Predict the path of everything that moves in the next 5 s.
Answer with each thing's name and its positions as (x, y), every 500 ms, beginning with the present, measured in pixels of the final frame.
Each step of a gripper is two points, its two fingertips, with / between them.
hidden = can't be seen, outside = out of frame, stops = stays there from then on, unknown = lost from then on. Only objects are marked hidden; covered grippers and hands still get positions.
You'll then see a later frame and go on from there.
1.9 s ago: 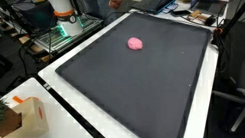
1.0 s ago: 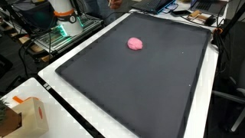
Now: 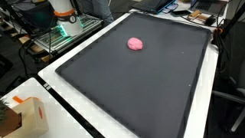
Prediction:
thin wooden stick: hidden hidden hidden (112, 3) (121, 7) (128, 13) (131, 27) (129, 40) (130, 44) (130, 47) (133, 46)
gripper: outside outside outside outside (124, 5)/(126, 3) (128, 14)/(131, 11) (131, 29)/(133, 25) (129, 43)/(131, 39) (126, 50)/(129, 46) (127, 51)/(129, 48) (130, 50)/(133, 46)

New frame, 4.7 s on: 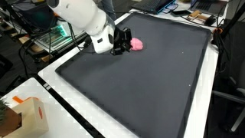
thin wooden stick: (130, 48) (136, 44) (142, 40) (145, 31) (145, 26) (145, 25) (145, 25) (145, 22) (145, 22) (144, 23) (143, 25)
gripper: (128, 51)/(130, 47) (134, 48)/(136, 44) (142, 42)/(144, 38) (147, 33)/(149, 29) (148, 26)/(150, 24) (149, 24)/(150, 22) (148, 24)/(150, 22) (149, 21)/(150, 20) (150, 18)/(151, 18) (150, 20)/(150, 21) (148, 23)/(148, 24)

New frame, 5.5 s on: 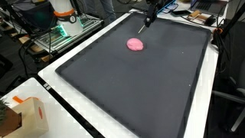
thin wooden stick: (143, 27) (142, 30) (145, 30) (147, 29) (152, 28) (152, 24) (147, 19) (140, 14) (135, 10) (134, 9) (135, 13)
gripper: (147, 25)/(148, 27) (146, 28)/(147, 30) (147, 28)/(148, 30) (151, 27)/(152, 28) (158, 25)/(158, 26) (158, 21)/(158, 22) (151, 15)/(152, 15) (143, 9)/(145, 8) (136, 5)/(138, 3) (135, 4)/(137, 3) (138, 8)/(140, 6)

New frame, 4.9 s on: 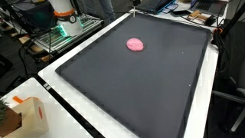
thin wooden stick: (134, 10) (137, 21) (136, 32) (134, 36) (135, 37) (135, 39) (135, 39) (135, 38) (138, 34) (138, 24) (136, 13)
gripper: (136, 6)/(138, 5) (139, 19)/(141, 17) (137, 31)/(139, 29) (136, 36)/(138, 33) (137, 37)/(138, 35) (137, 39)/(138, 36) (137, 39)/(138, 37) (137, 38)/(139, 36) (140, 33)/(141, 31) (141, 21)/(142, 19) (139, 9)/(141, 7)

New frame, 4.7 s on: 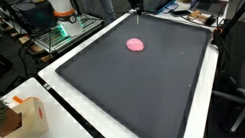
thin wooden stick: (138, 18) (135, 9) (134, 8) (133, 7) (133, 7) (136, 8) (135, 17) (133, 27) (127, 36) (125, 40) (123, 43)
gripper: (140, 15)/(142, 12) (138, 6)/(140, 4) (135, 3)/(137, 1) (135, 2)/(137, 0) (136, 2)/(138, 0) (137, 6)/(140, 2) (137, 16)/(139, 12) (133, 29)/(135, 25) (126, 38)/(128, 34) (123, 43)/(125, 39) (122, 46)/(124, 42)

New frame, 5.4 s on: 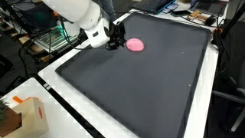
thin wooden stick: (124, 43) (125, 43) (128, 40) (130, 35) (131, 29) (132, 24) (136, 21) (136, 21) (139, 21) (142, 20) (144, 20)
gripper: (122, 46)/(124, 42) (124, 46)/(126, 42) (127, 42)/(129, 38) (130, 36)/(132, 33) (133, 29)/(134, 26) (135, 23)/(137, 20) (139, 19)/(140, 17) (140, 19)/(141, 17) (140, 19)/(141, 17) (144, 18)/(144, 16) (150, 19)/(149, 17)

